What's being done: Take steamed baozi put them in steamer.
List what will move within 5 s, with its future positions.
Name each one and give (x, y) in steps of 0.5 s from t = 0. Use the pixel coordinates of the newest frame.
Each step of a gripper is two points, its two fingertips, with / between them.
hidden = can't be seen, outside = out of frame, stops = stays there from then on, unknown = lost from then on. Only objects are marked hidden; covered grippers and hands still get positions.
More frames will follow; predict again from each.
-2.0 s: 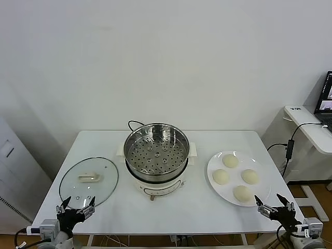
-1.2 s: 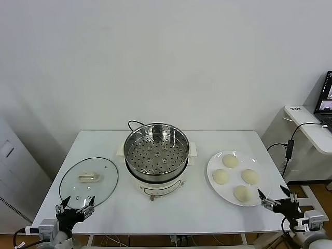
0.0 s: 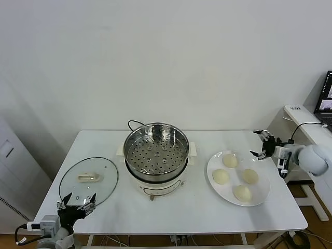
white baozi: (230, 161) (230, 161) (230, 161) (230, 161) (229, 154) (215, 132) (187, 118) (165, 126) (160, 136) (157, 141) (157, 142)
robot's right gripper: (250, 134)/(248, 152) (237, 143)/(241, 160) (230, 149)/(235, 165) (229, 156)/(233, 166) (230, 149)/(233, 157) (210, 119)/(215, 127) (170, 114)/(179, 119) (159, 128)/(169, 131) (155, 137)/(164, 140) (153, 142)/(163, 144) (152, 134)/(170, 139)

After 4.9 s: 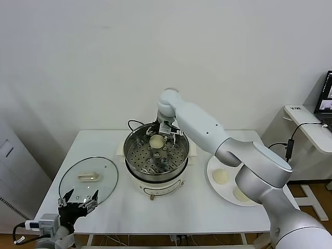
white baozi: (221, 176) (221, 176) (221, 176) (221, 176) (221, 176) (221, 174) (220, 170) (220, 166) (205, 155) (181, 139) (156, 136)
robot's right gripper: (151, 137)/(168, 141) (169, 123)/(188, 130) (201, 134)/(216, 148) (214, 151)/(225, 167) (219, 162)/(228, 178) (218, 167)/(226, 183) (220, 172)/(225, 182) (220, 165)/(224, 174) (207, 141)/(211, 150) (180, 129)/(182, 138) (154, 135)/(155, 144)

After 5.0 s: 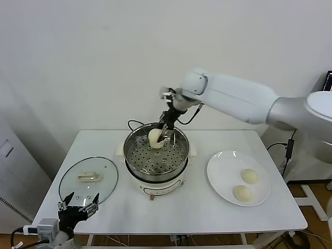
white baozi: (156, 136) (146, 144) (142, 150) stops
white baozi: (243, 193) (243, 193) (243, 193) (243, 193) (243, 193) (243, 193) (243, 193) (243, 193) (243, 193) (239, 184) (234, 168)
robot's right gripper: (154, 135)/(155, 144) (145, 142)/(145, 152) (144, 148)/(144, 158) (146, 136)/(146, 153) (188, 125)/(193, 142) (235, 146)/(242, 163) (244, 166)/(253, 184) (243, 178)/(252, 196) (240, 183)/(248, 200) (240, 189)/(245, 198) (232, 163)/(236, 171)

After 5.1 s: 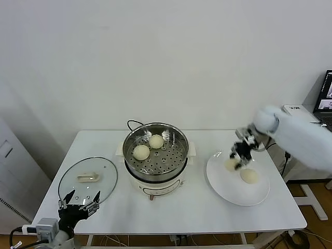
white baozi: (232, 164) (195, 133) (162, 136) (155, 153) (155, 162) (155, 167) stops
robot's right gripper: (226, 153)/(231, 161) (183, 123)/(190, 130) (152, 137)/(162, 141) (150, 159)/(161, 160) (149, 168)/(162, 168) (145, 162)/(165, 162) (166, 126)/(185, 134) (216, 123)/(230, 136) (245, 143)/(256, 158) (251, 158)/(261, 175) (248, 166)/(257, 182)

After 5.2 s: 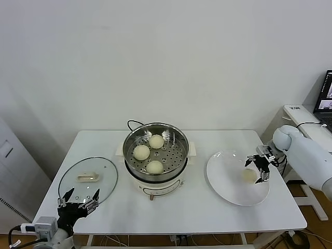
white baozi: (250, 176) (241, 164) (232, 152) (223, 140) (191, 136) (175, 142) (172, 150) (172, 152) stops
robot's left gripper: (74, 192)/(98, 192) (74, 192)/(97, 192) (73, 192)/(97, 193) (74, 193)/(98, 193) (74, 192)/(98, 193) (74, 193)/(98, 193) (73, 193)/(97, 193) (72, 194)/(97, 194) (71, 192)/(95, 192) (69, 188)/(93, 188) (66, 185)/(90, 186)
robot's right gripper: (247, 168)/(256, 183) (249, 173)/(254, 181) (245, 158)/(249, 165) (218, 135)/(221, 143) (188, 132)/(189, 139) (175, 142)/(176, 149) (174, 147)/(175, 155) (173, 140)/(173, 157) (181, 120)/(177, 136) (203, 99)/(191, 111) (229, 116)/(213, 122)

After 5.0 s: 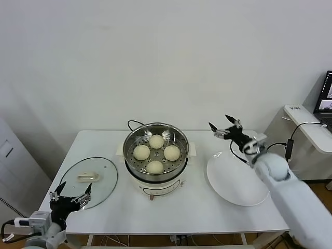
glass lid with cream handle: (89, 183) (89, 183) (89, 183) (89, 183) (89, 183) (89, 183) (89, 183) (84, 181) (78, 175) (73, 158) (85, 144)
robot's left gripper: (66, 185)/(90, 186) (52, 183)/(76, 189) (61, 177)/(75, 189) (75, 173)/(80, 185) (79, 171)/(82, 183) (82, 169)/(84, 181) (84, 164)/(86, 174) (86, 169)/(87, 172) (75, 162)/(76, 163) (69, 143)/(69, 144) (86, 126)/(87, 127)
robot's right gripper: (229, 116)/(213, 122) (248, 139)/(230, 142) (253, 150)/(235, 152) (257, 157)/(238, 159) (255, 159)/(237, 161) (254, 160)/(236, 163) (254, 161)/(236, 164) (255, 160)/(237, 163) (254, 157)/(235, 160) stops

